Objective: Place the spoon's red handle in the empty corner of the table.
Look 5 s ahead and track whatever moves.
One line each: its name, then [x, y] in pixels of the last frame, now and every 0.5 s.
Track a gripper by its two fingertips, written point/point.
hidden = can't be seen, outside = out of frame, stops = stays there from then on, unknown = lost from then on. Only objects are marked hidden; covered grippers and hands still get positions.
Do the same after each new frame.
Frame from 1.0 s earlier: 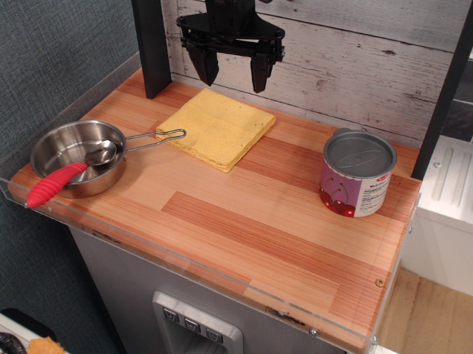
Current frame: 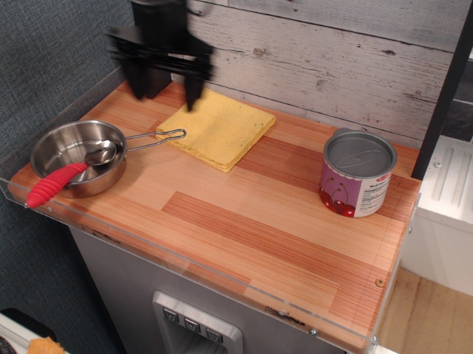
spoon with red handle: [69, 174] [69, 174] [69, 174] [69, 174] [69, 174] [67, 174] [64, 176] [64, 157] [61, 124] [128, 139] [201, 177]
black robot gripper: [140, 99]/[190, 110] [63, 110]/[112, 120] [49, 126]/[97, 136] [50, 143]/[97, 152] [51, 160]/[97, 169] [58, 169]/[89, 177] [66, 171]/[83, 177] [66, 152]/[84, 158] [63, 117]/[84, 122] [130, 128]/[152, 133] [186, 168]/[214, 168]

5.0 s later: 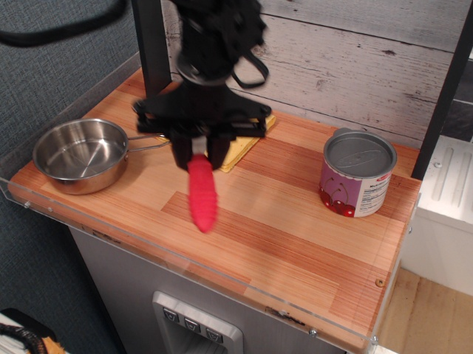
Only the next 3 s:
spoon with red handle: [201, 177] [264, 214] [297, 242] [299, 260] [295, 268] stops
black robot gripper: [186, 168]/[214, 168] [242, 210]/[266, 199] [274, 243]/[293, 229] [276, 265]/[294, 248] [262, 266]/[291, 243] [233, 238]/[288, 208] [210, 202]/[273, 184]

